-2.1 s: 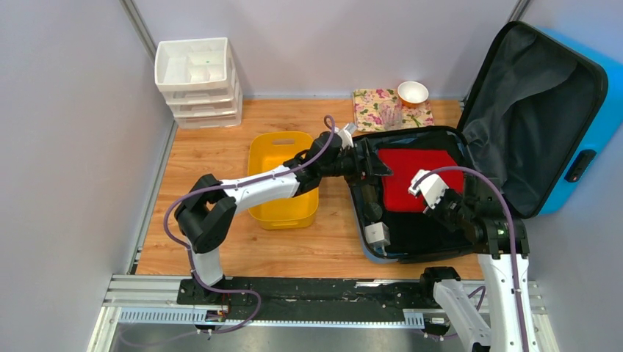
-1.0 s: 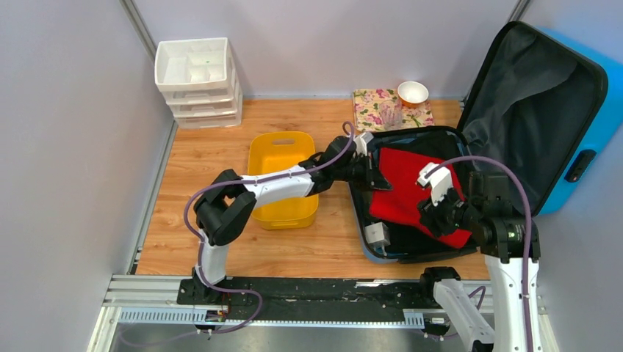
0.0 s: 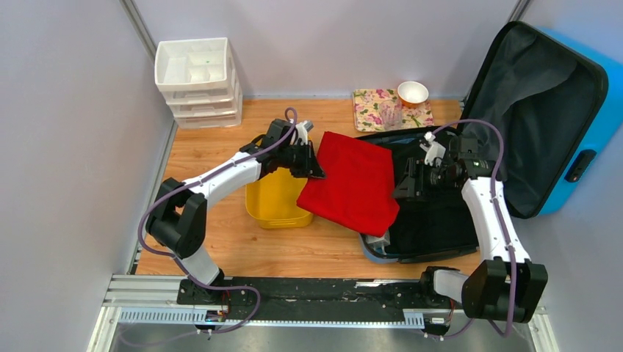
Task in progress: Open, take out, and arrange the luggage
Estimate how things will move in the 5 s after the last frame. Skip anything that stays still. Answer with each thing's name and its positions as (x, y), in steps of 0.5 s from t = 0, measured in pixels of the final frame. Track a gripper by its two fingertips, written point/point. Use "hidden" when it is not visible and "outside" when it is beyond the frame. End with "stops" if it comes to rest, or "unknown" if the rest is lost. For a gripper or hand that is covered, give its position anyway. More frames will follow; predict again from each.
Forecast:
red folded cloth: (350, 183) (349, 183) (349, 182) (334, 160) (288, 164) (280, 172) (273, 171) (278, 181) stops
robot's left gripper: (323, 175)/(323, 175) (321, 175)/(321, 175) (324, 175)/(324, 175) (313, 158)/(313, 158) (262, 168)/(262, 168) (256, 176)/(256, 176) (259, 167)/(259, 167) (262, 180)/(263, 180) (250, 139)/(266, 141) (276, 154)/(291, 162) (323, 171)/(334, 180)
robot's right gripper: (392, 195)/(407, 197) (378, 195)/(391, 202) (374, 195)/(374, 195) (362, 170)/(362, 170) (308, 166)/(309, 165) (300, 171)/(301, 171) (289, 172)/(289, 172) (292, 186)/(298, 184) (279, 165)/(297, 155) (367, 152)/(386, 142) (449, 162)/(471, 160)

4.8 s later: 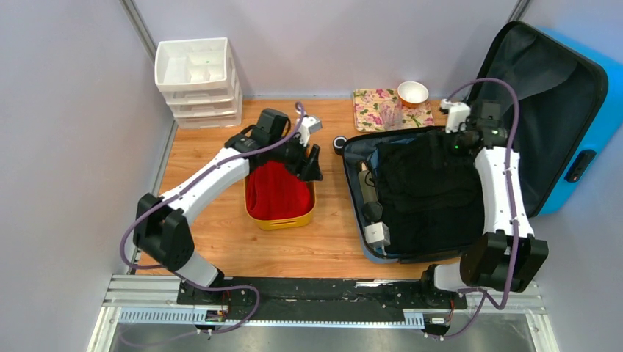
black shirt: (424, 175) (424, 175) (424, 175) (424, 175) (424, 175) (427, 171) (427, 168) (425, 171) (419, 157) (363, 148) (294, 172)
robot's left gripper: (310, 168)/(322, 178) (348, 163)/(363, 169) (368, 162)/(387, 164) (373, 174)/(394, 173) (388, 174)/(397, 173) (395, 171)/(395, 171) (396, 166)/(396, 166) (390, 170)/(390, 170) (391, 156)/(391, 156) (343, 134)/(343, 134) (274, 163)/(274, 163)
robot's right gripper: (430, 164)/(452, 159) (451, 167)/(472, 167) (450, 169)/(469, 170) (455, 169)/(458, 169) (455, 168)/(455, 168) (454, 159)/(454, 159) (454, 154)/(454, 154) (455, 154)/(455, 154) (448, 144)/(448, 144) (393, 129)/(393, 129) (308, 157)/(308, 157)

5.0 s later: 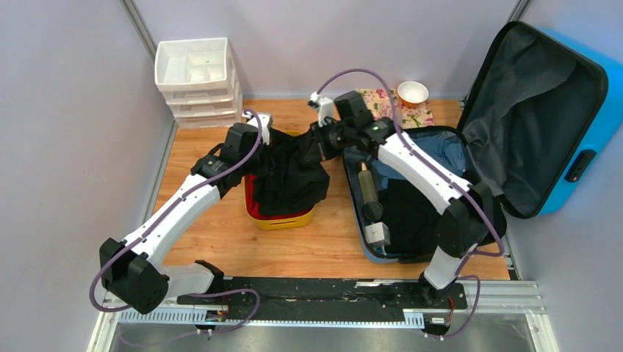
robot's left gripper: (272, 163)/(272, 163) (257, 176)/(257, 176) (255, 176)/(267, 177) (261, 133)/(281, 139) (347, 154)/(365, 159) (371, 159)/(391, 158) (375, 172)/(394, 171) (381, 171)/(384, 171) (387, 161)/(387, 161) (369, 149)/(369, 149) (373, 154)/(373, 154)
robot's right gripper: (305, 158)/(305, 158) (289, 175)/(289, 175) (286, 180)/(294, 175) (339, 137)/(357, 126) (424, 149)/(445, 147) (451, 159)/(472, 159) (452, 159)/(473, 159) (452, 160)/(472, 160) (452, 160)/(473, 161) (447, 160)/(468, 163) (444, 159)/(466, 163)

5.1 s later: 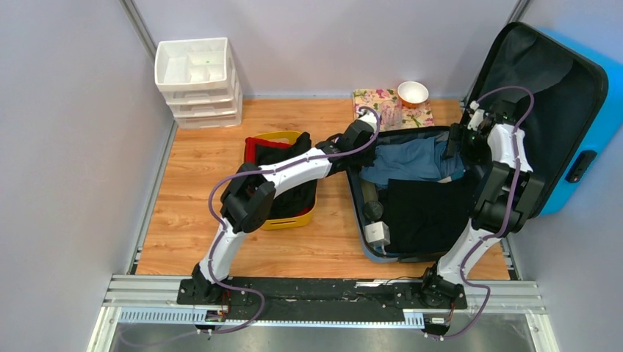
blue shirt: (412, 160) (413, 162) (414, 161) (415, 161) (409, 157) (387, 147) (359, 143) (312, 161) (293, 169) (288, 173) (287, 171)
robot's left gripper: (374, 156)/(375, 156) (370, 163)/(387, 166) (379, 168)/(398, 171) (390, 168)/(390, 168) (396, 159)/(396, 159) (391, 139)/(391, 139) (335, 135)/(335, 135) (281, 146)/(281, 146) (256, 150)/(256, 150) (263, 156)/(269, 156) (242, 138)/(260, 141)
robot's right gripper: (443, 158)/(465, 162) (432, 163)/(451, 166) (437, 163)/(437, 163) (432, 161)/(432, 161) (429, 143)/(430, 143) (418, 123)/(418, 123) (367, 117)/(367, 117) (302, 146)/(302, 146) (277, 141)/(277, 141) (280, 144)/(290, 140) (308, 128)/(327, 117)

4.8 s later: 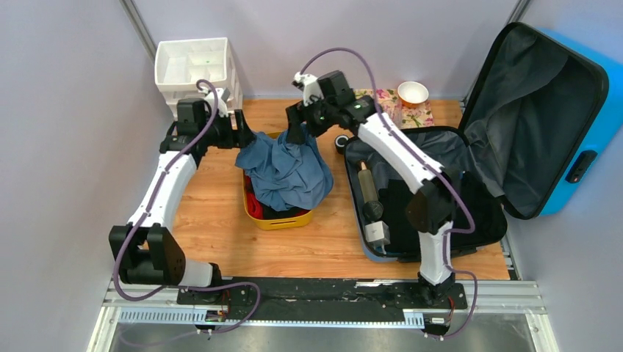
black folded garment: (432, 217) (432, 217) (432, 217) (432, 217) (432, 217) (432, 216) (433, 210) (433, 204) (432, 202) (430, 202) (425, 207)
teal and white towel: hidden hidden hidden hidden hidden hidden hidden (424, 214) (422, 213) (417, 212) (410, 218)
robot's left gripper: (239, 138)/(257, 138) (260, 149)/(274, 154) (265, 163)/(278, 168) (271, 173)/(279, 176) (269, 172)/(283, 176) (270, 141)/(285, 150) (291, 168)/(306, 178) (294, 166)/(309, 174) (320, 163)/(336, 168) (347, 176)/(364, 176) (352, 181)/(370, 180)
robot's right gripper: (289, 139)/(307, 128) (322, 160)/(339, 153) (307, 188)/(310, 188) (290, 194)/(290, 194) (294, 184)/(306, 176) (378, 186)/(390, 169) (400, 247)/(410, 228) (408, 228)/(409, 228) (414, 193)/(415, 192) (406, 196)/(407, 195) (398, 217)/(408, 211)

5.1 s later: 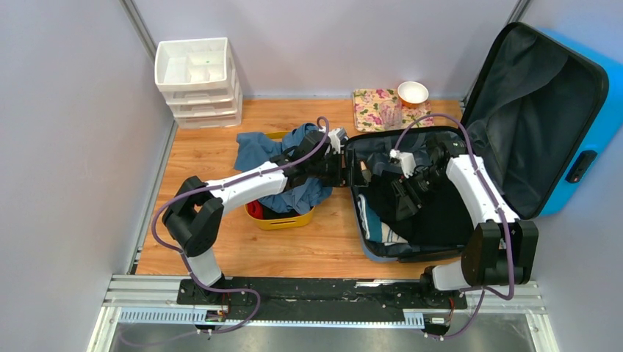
robot's left gripper: (349, 185)/(367, 184) (346, 187)/(364, 187) (342, 193)/(360, 192) (354, 186)/(373, 182) (369, 197)/(388, 189) (382, 201)/(401, 191) (389, 200)/(407, 188) (380, 199)/(397, 187) (397, 194)/(413, 182) (390, 205)/(403, 197) (381, 209)/(398, 202)
robot's right gripper: (397, 219)/(407, 211) (391, 224)/(400, 210) (395, 235)/(399, 226) (398, 205)/(398, 205) (399, 206)/(399, 206) (401, 201)/(401, 201) (397, 205)/(397, 205) (395, 210)/(395, 210) (390, 211)/(391, 211) (394, 207)/(394, 207) (396, 204)/(397, 203)

